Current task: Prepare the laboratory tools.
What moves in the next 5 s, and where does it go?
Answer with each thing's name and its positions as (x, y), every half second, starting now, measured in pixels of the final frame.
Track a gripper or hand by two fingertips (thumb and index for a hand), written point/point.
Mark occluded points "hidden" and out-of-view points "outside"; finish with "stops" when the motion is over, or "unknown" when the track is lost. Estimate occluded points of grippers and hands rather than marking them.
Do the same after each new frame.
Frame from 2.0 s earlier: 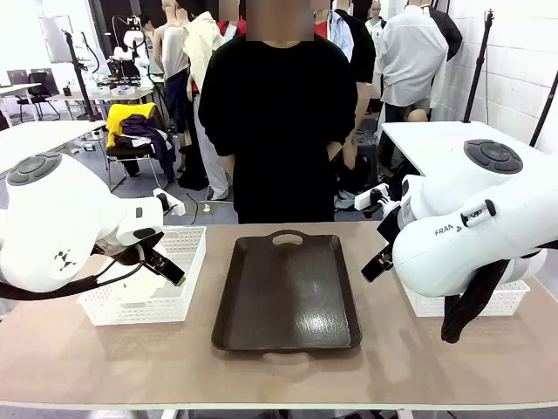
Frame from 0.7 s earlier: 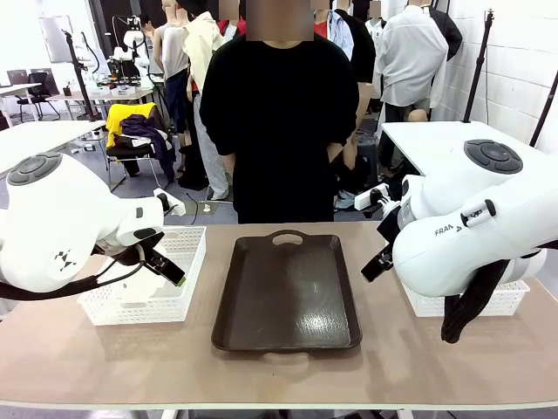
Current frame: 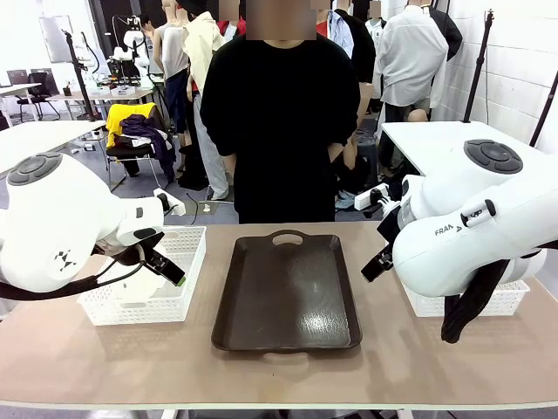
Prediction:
hand on the right: outside outside outside outside outside outside (400, 206)/(412, 208) (416, 189)/(430, 198) (410, 195)/(425, 211) (406, 193)/(422, 209) (403, 191)/(418, 208)
robot's left gripper: (180, 281)/(153, 264) (178, 274)/(151, 257) (171, 210)/(144, 206) (130, 171)/(123, 188) (113, 168)/(118, 195) (121, 174)/(125, 203) stops
robot's right gripper: (396, 258)/(367, 278) (396, 255)/(367, 274) (428, 213)/(399, 216) (454, 212)/(446, 191) (459, 224)/(453, 197) stops

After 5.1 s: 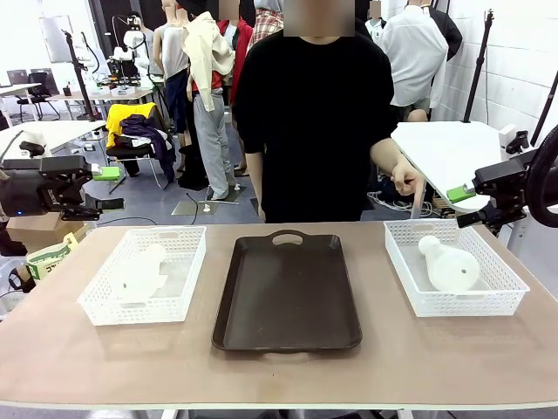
hand on the right: (402, 190)/(418, 208) (401, 191)/(417, 208) (401, 192)/(416, 208) (397, 196)/(411, 210) (389, 207)/(400, 217) (382, 218)/(389, 224) (367, 224)/(371, 232) outside outside outside outside
robot's right gripper: (457, 224)/(449, 198) (474, 201)/(454, 188) (454, 200)/(421, 203) (445, 214)/(411, 216) (451, 229)/(416, 228) (457, 244)/(422, 244) (452, 248)/(417, 247) (451, 249)/(416, 248) (447, 250)/(418, 251) (443, 252)/(423, 253) (445, 251)/(425, 252)

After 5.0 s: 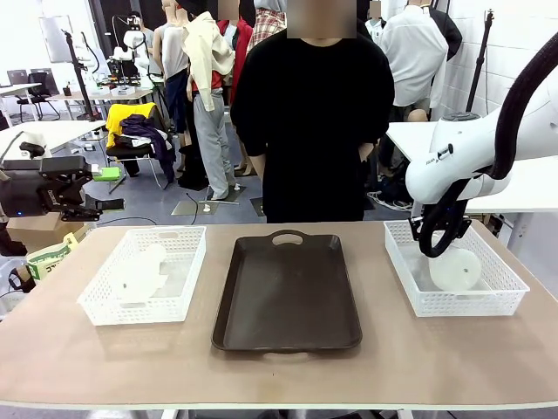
translucent conical flask with white cap: (453, 264) (453, 264) (456, 261) (462, 255) (468, 250) (478, 244) (489, 243) (489, 244) (489, 244) (484, 243) (428, 247)
hand on the left: outside outside outside outside outside (267, 220)/(263, 227) (278, 201)/(276, 206) (287, 185)/(285, 193) (291, 199)/(282, 217) (290, 197)/(279, 216) (271, 183)/(255, 181)
robot's right gripper: (445, 251)/(425, 252) (445, 252)/(424, 252) (445, 252)/(424, 252) (445, 251)/(424, 252) (453, 237)/(431, 238) (462, 223)/(438, 225) (469, 219)/(445, 221) (468, 220)/(444, 222) (469, 220)/(445, 222) (464, 217)/(440, 219) (381, 196)/(359, 201)

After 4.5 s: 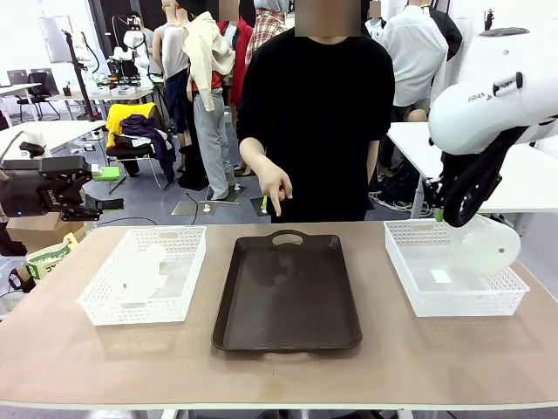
translucent conical flask with white cap: (484, 243) (428, 247) (372, 251) (316, 255) (316, 255) (316, 256) (316, 256) (316, 257) (316, 258) (315, 259) (313, 262)
hand on the left: (290, 197)/(279, 216) (271, 183)/(255, 181) (253, 168)/(232, 147) (234, 154)/(208, 113) (238, 149)/(215, 106) (231, 155)/(211, 107) (231, 160)/(214, 112) (222, 177)/(228, 134) (234, 182)/(197, 194) (236, 194)/(209, 175) (235, 182)/(212, 208)
robot's right gripper: (464, 217)/(440, 219) (381, 196)/(359, 201) (311, 224)/(290, 229) (303, 236)/(283, 240) stops

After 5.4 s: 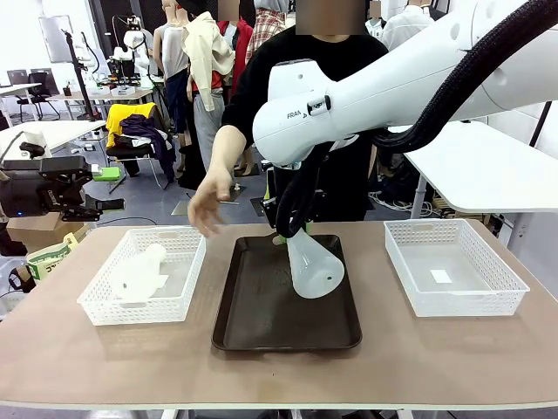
translucent conical flask with white cap: (313, 262) (313, 262) (311, 258) (280, 220) (258, 204) (289, 216) (283, 212) (275, 224) (276, 230) (278, 236) (280, 238)
hand on the left: (226, 198)/(221, 223) (244, 195)/(234, 197) (264, 216)/(260, 222) outside outside outside outside outside outside outside outside
robot's right gripper: (304, 235)/(284, 240) (304, 235)/(284, 240) (299, 229)/(279, 234) (266, 193)/(251, 198) (229, 169)/(225, 180) (266, 189)/(270, 201) (261, 186)/(264, 199) (254, 196)/(259, 207) (258, 205)/(262, 215) (263, 207)/(269, 218) (270, 209)/(275, 220)

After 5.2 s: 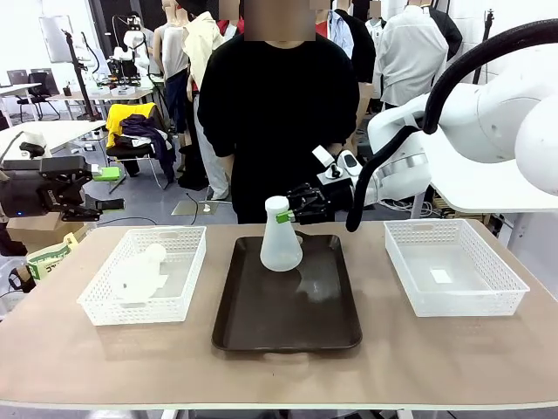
translucent conical flask with white cap: (281, 237) (285, 237) (288, 238) (291, 241) stops
robot's right gripper: (272, 208)/(276, 219) (279, 205)/(285, 221) (283, 204)/(289, 222) (286, 207)/(292, 224) (286, 206)/(292, 223) (286, 206)/(292, 223) (286, 206)/(292, 223) (322, 202)/(326, 218) (375, 180)/(372, 198) (383, 178)/(377, 196) (383, 176)/(378, 194)

